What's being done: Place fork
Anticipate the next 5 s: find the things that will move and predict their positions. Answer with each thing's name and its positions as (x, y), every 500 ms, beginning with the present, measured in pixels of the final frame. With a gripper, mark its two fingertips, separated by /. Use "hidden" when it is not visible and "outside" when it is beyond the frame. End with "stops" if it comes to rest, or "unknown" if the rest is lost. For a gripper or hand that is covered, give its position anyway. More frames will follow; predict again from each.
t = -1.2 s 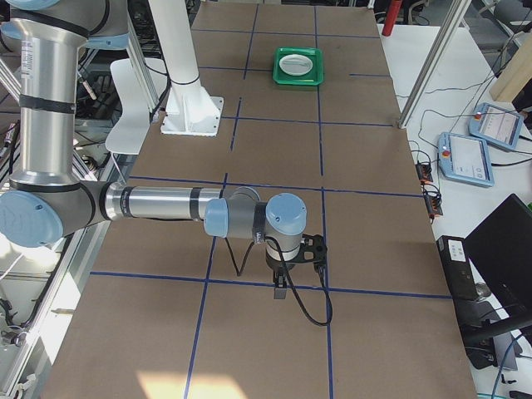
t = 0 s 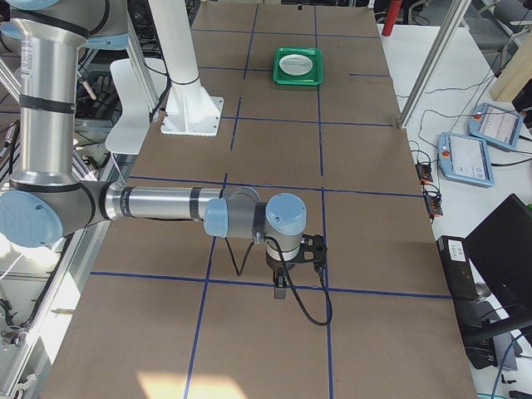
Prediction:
pale plastic fork: (295, 64) (295, 64) (295, 64) (295, 64) (295, 64) (295, 64) (296, 63) (296, 60) (297, 57) (298, 52) (298, 52)
right gripper: (299, 10)/(299, 8) (298, 33)/(298, 31) (297, 51)/(297, 48) (295, 58)/(295, 56) (293, 65)/(293, 62) (293, 65)/(293, 63) (294, 64)/(294, 62) (295, 61)/(295, 59) (296, 58)/(296, 56) (297, 53)/(297, 51) (297, 53)/(297, 51)

